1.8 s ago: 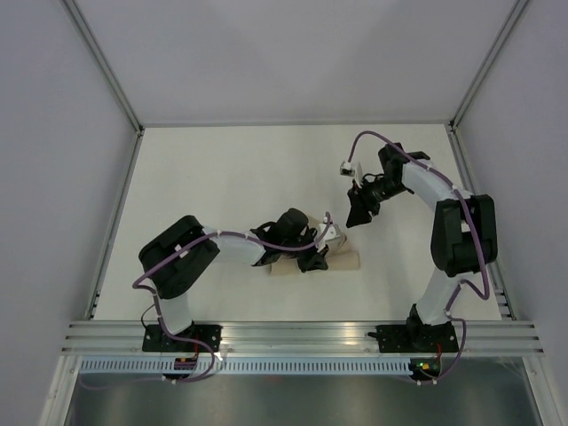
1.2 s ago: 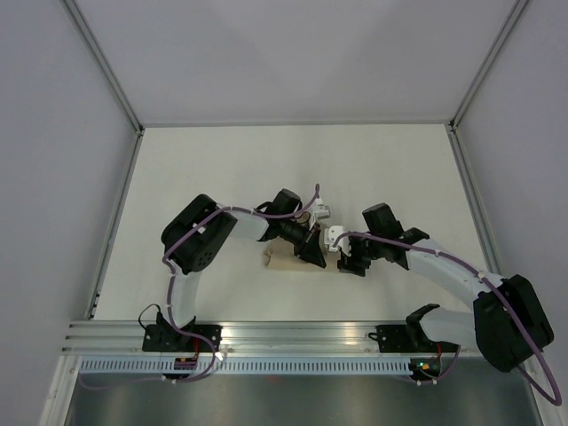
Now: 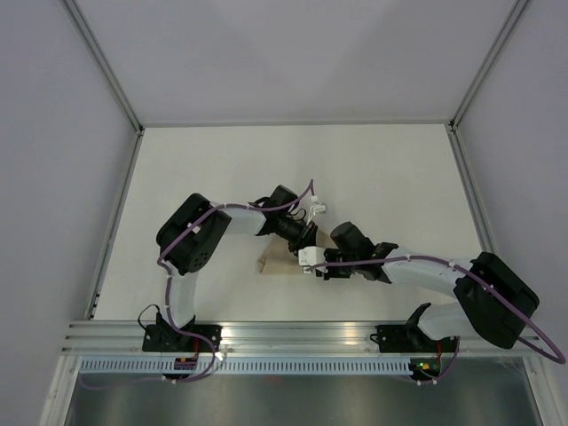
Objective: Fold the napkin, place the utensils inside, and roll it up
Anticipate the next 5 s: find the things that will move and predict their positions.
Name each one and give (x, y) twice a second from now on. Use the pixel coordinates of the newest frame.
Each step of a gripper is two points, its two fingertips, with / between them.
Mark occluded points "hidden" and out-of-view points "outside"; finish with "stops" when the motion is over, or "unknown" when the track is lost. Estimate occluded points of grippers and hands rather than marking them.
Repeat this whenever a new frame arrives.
beige cloth napkin: (305, 254) (305, 252) (306, 250) (307, 248) (308, 248) (312, 247) (318, 245) (322, 247) (323, 250) stops
robot's left gripper: (319, 262)/(320, 264) (301, 234)/(304, 237) (282, 228)/(286, 233) (304, 250)/(312, 266) (305, 247)/(312, 267) (315, 255)/(317, 262) (320, 255)/(322, 260) (323, 255)/(324, 260) stops
robot's right gripper: (325, 270)/(324, 265) (324, 268)/(323, 263) (324, 264)/(324, 261) (325, 264)/(325, 262) (326, 265)/(326, 264) (330, 265)/(330, 264) (334, 259)/(335, 252) (344, 238)/(348, 226) (345, 260)/(348, 243) (336, 269)/(337, 250) (334, 261)/(334, 252)

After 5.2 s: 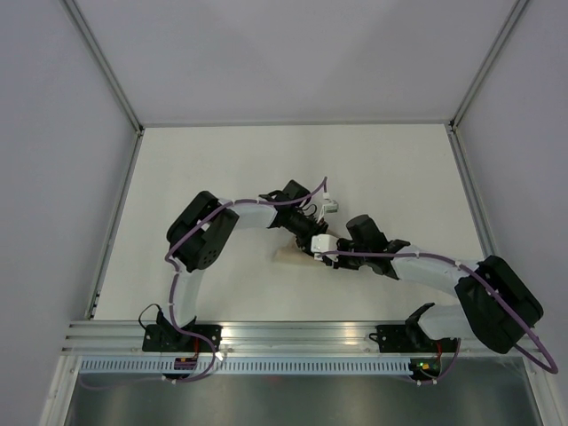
robot's left gripper: (323, 257)/(326, 261) (306, 232)/(311, 237) (281, 218)/(291, 226) (302, 233)/(314, 253) (315, 244)/(321, 265) (315, 251)/(317, 255) (317, 252)/(318, 254) (317, 251)/(318, 253) (318, 248)/(319, 250) (321, 246)/(322, 248) (323, 249)/(324, 250)
robot's right gripper: (333, 261)/(334, 254) (331, 260)/(331, 254) (329, 255)/(329, 251) (329, 255)/(329, 252) (329, 257)/(329, 254) (329, 258)/(329, 254) (330, 259)/(331, 251) (333, 246)/(336, 234) (352, 223)/(359, 209) (341, 260)/(345, 237) (332, 262)/(333, 240)

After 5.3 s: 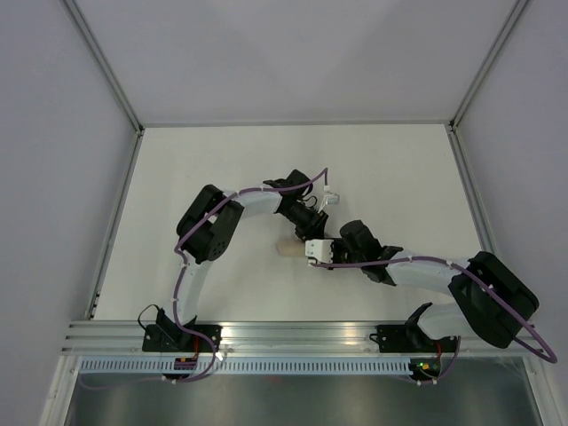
beige cloth napkin: (322, 248) (323, 247) (323, 246) (324, 246) (324, 244) (324, 244) (325, 243) (327, 241) stops
robot's left gripper: (322, 252)/(324, 254) (313, 241)/(318, 246) (289, 213)/(298, 219) (291, 235)/(300, 245) (310, 242)/(316, 259) (316, 239)/(319, 252) (318, 243)/(320, 249) (323, 244)/(324, 249) (326, 243)/(327, 246) (325, 241)/(326, 244) (325, 240)/(326, 242)
robot's right gripper: (331, 253)/(332, 244) (331, 255)/(331, 247) (330, 255)/(331, 248) (330, 252)/(330, 246) (330, 252)/(330, 247) (330, 252)/(330, 247) (330, 253)/(330, 246) (331, 252)/(333, 239) (340, 239)/(346, 227) (356, 226)/(362, 212) (351, 248)/(358, 224)

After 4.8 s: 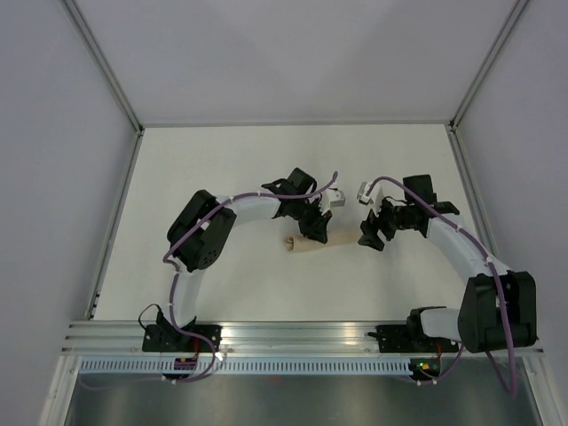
beige cloth napkin: (329, 240) (328, 242) (327, 249) (326, 251) (324, 247) (321, 238) (320, 218) (320, 200) (318, 191) (317, 186) (317, 185)
robot's left gripper: (325, 240)/(326, 243) (325, 242)/(326, 243) (324, 248)/(324, 249) (320, 249)/(322, 251) (316, 239)/(318, 241) (300, 205)/(302, 207) (291, 197)/(295, 198) (289, 210)/(292, 212) (293, 215)/(297, 217) (291, 220)/(294, 222) (292, 221)/(295, 223)
robot's right gripper: (358, 241)/(366, 220) (341, 251)/(345, 225) (334, 256)/(334, 232) (331, 252)/(332, 239) (331, 252)/(331, 243) (325, 246)/(328, 239) (323, 221)/(327, 217) (321, 205)/(326, 204) (318, 194)/(323, 194) (316, 191)/(321, 191) (315, 190)/(320, 190)

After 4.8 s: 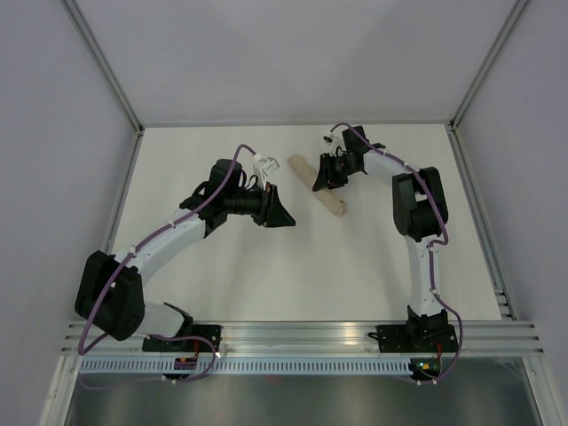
beige cloth napkin: (317, 185) (317, 185) (313, 183) (310, 183) (307, 184) stops
robot's left gripper: (291, 220)/(295, 223) (291, 220)/(295, 222) (294, 206)/(299, 206) (297, 173)/(303, 172) (295, 174)/(301, 172) (296, 175)/(301, 173) (296, 175)/(302, 173) (296, 174)/(303, 172) (287, 165)/(294, 163) (266, 167)/(274, 166) (256, 186)/(265, 185)
robot's right gripper: (315, 190)/(320, 190) (314, 189)/(320, 190) (309, 185)/(316, 187) (306, 185)/(313, 187) (300, 188)/(306, 192) (299, 189)/(306, 192) (300, 190)/(308, 193) (302, 190)/(312, 193) (308, 183)/(318, 185) (342, 169)/(355, 168) (367, 167)/(384, 162)

